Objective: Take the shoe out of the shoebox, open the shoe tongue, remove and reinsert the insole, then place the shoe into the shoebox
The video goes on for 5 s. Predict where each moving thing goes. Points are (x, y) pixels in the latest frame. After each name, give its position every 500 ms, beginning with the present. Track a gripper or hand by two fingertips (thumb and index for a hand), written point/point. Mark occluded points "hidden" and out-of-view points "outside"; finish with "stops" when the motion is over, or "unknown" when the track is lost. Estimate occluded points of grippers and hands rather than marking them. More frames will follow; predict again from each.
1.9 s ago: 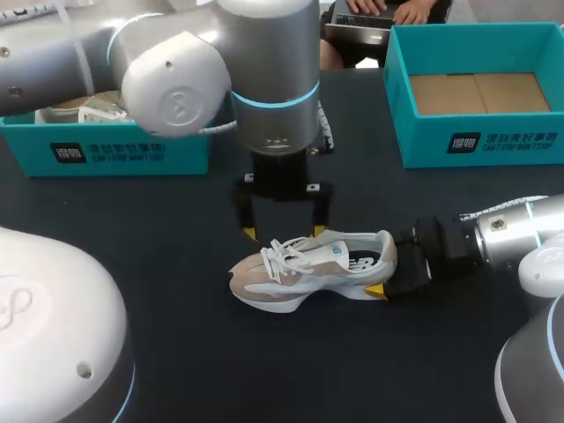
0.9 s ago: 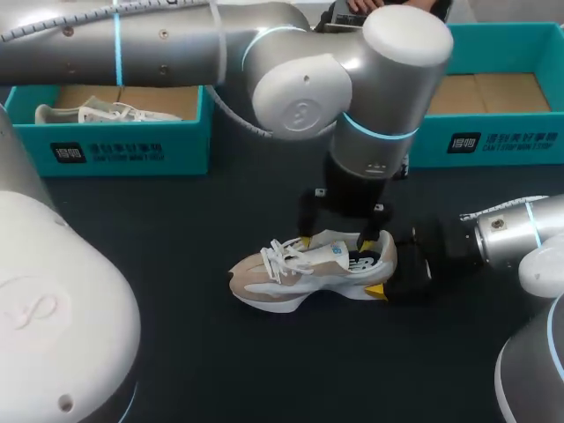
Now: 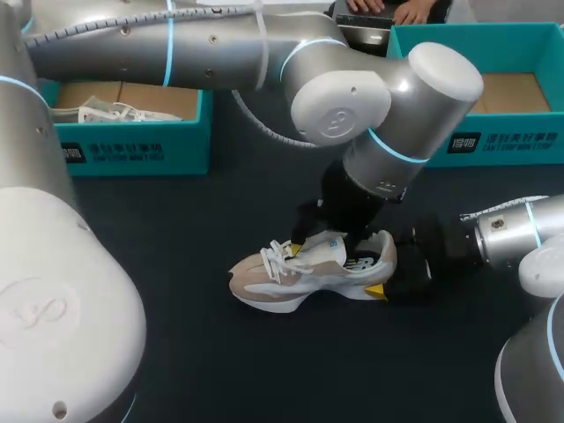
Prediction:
hand on the left: (383, 7)/(377, 12) (382, 8)/(376, 14) (377, 5)/(372, 10) (367, 6)/(359, 13) (362, 7)/(352, 16) (362, 7)/(352, 15) outside outside outside outside outside
robot's left gripper: (293, 255)/(330, 263) (288, 254)/(292, 255) (260, 261)/(262, 261) (222, 274)/(246, 273) (216, 259)/(263, 253) (232, 213)/(285, 217) (267, 177)/(317, 200) (294, 172)/(317, 202) (307, 189)/(307, 191) (339, 225)/(338, 225) (346, 246)/(346, 247)

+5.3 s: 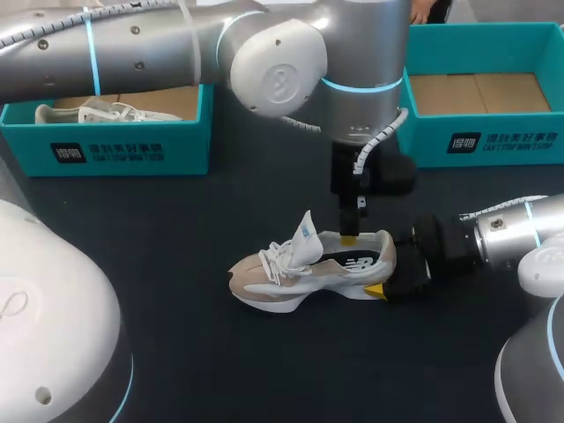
black and blue insole: (313, 271) (313, 271) (313, 272) (313, 272) (313, 269) (313, 266) (316, 258) (330, 257) (339, 257) (338, 256) (343, 247)
hand on the left: outside (363, 3)/(352, 11) (363, 4)/(352, 11) (362, 5)/(352, 11) (371, 5)/(362, 10) (379, 4)/(371, 9) (382, 3)/(375, 7) (382, 3)/(375, 8) (383, 4)/(376, 9) stops
hand on the right: (393, 19)/(397, 26) (393, 19)/(397, 26) (396, 19)/(405, 24) (399, 18)/(413, 22) stops
robot's left gripper: (348, 246)/(348, 247) (347, 256)/(347, 257) (339, 279)/(339, 280) (338, 278)/(338, 289) (338, 281)/(338, 283) (334, 265)/(334, 266) (327, 245)/(327, 246) (352, 244)/(352, 246) (357, 240)/(361, 261) (362, 244)/(363, 266) (359, 249)/(359, 256)

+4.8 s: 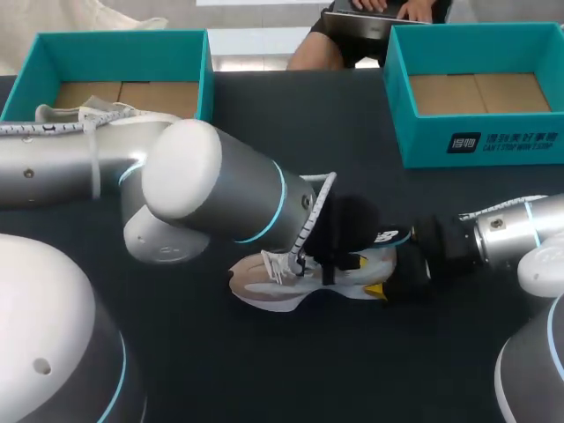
black and blue insole: (338, 256) (349, 234) (359, 213) (353, 142) (320, 98) (311, 91) (315, 102) (322, 113) (330, 147) (332, 170) (331, 174)
hand on the left: (386, 6)/(380, 11) (384, 5)/(378, 11) (382, 5)/(376, 10) (380, 5)/(374, 10) (379, 6)/(372, 12) (378, 6)/(371, 12) (377, 7)/(370, 12) (379, 7)/(371, 12) (379, 7)/(370, 12) (375, 7)/(367, 12) (365, 7)/(357, 11)
robot's left gripper: (362, 242)/(362, 263) (362, 252)/(362, 255) (377, 204)/(377, 207) (379, 117)/(379, 119) (326, 63)/(326, 63) (322, 68)/(322, 68) (313, 68)/(313, 67) (313, 66)/(313, 65) (322, 86)/(321, 84) (327, 116)/(326, 115) (326, 117)/(325, 116)

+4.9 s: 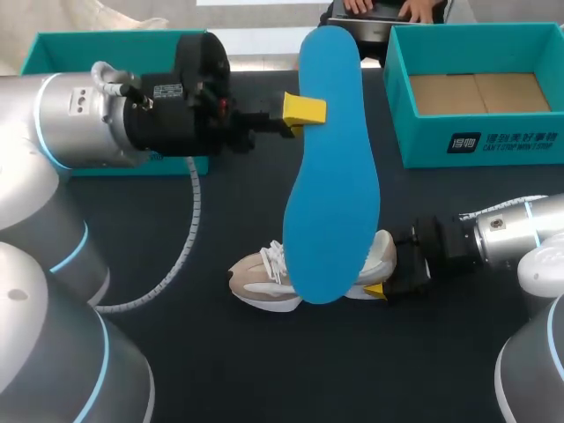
hand on the left: (372, 8)/(364, 12) (338, 3)/(330, 8) (344, 4)/(330, 18) (346, 5)/(332, 18) (349, 6)/(334, 18) (353, 6)/(339, 18) (366, 7)/(355, 18) (379, 8)/(370, 17) (386, 9)/(379, 17) stops
robot's right gripper: (365, 293)/(363, 258) (366, 295)/(364, 257) (371, 289)/(370, 252) (375, 278)/(375, 241) (374, 274)/(373, 235) (374, 272)/(374, 230) (375, 265)/(374, 224) (366, 269)/(365, 230) (356, 255)/(355, 216) (346, 260)/(343, 236) (336, 258)/(336, 257)

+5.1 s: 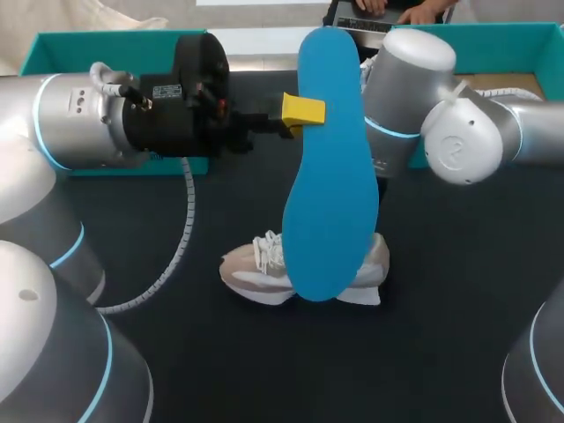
beige and white sneaker: (306, 266) (306, 249) (313, 246) (318, 244) (316, 252) (314, 260) stops
robot's right gripper: (334, 259)/(334, 257) (338, 255)/(339, 254) (346, 253)/(348, 252) (346, 267)/(348, 267) (334, 276)/(336, 276) (332, 283)/(337, 283) (313, 272)/(349, 276) (324, 263)/(360, 266) (326, 230)/(364, 233) (353, 219)/(393, 230) (370, 201)/(401, 212)

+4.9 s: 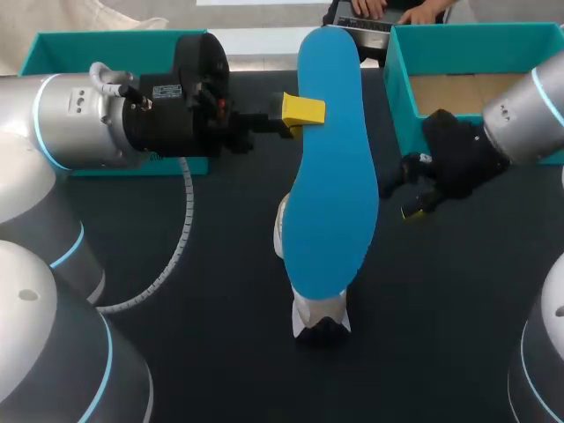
black and blue insole: (330, 173) (330, 173) (330, 173) (330, 170) (326, 158) (323, 146) (324, 128) (327, 134) (328, 155) (324, 165) (325, 176)
robot's left gripper: (325, 118)/(324, 116) (325, 118)/(324, 116) (325, 118)/(324, 116) (325, 118)/(324, 116) (325, 118)/(324, 116) (316, 115)/(315, 114) (318, 107)/(317, 108) (321, 129)/(320, 131) (319, 161)/(319, 164) (317, 168)/(317, 171) (317, 191)/(317, 193)
robot's right gripper: (367, 209)/(400, 218) (377, 190)/(393, 205) (382, 175)/(387, 198) (393, 150)/(393, 181) (414, 150)/(415, 185) stops

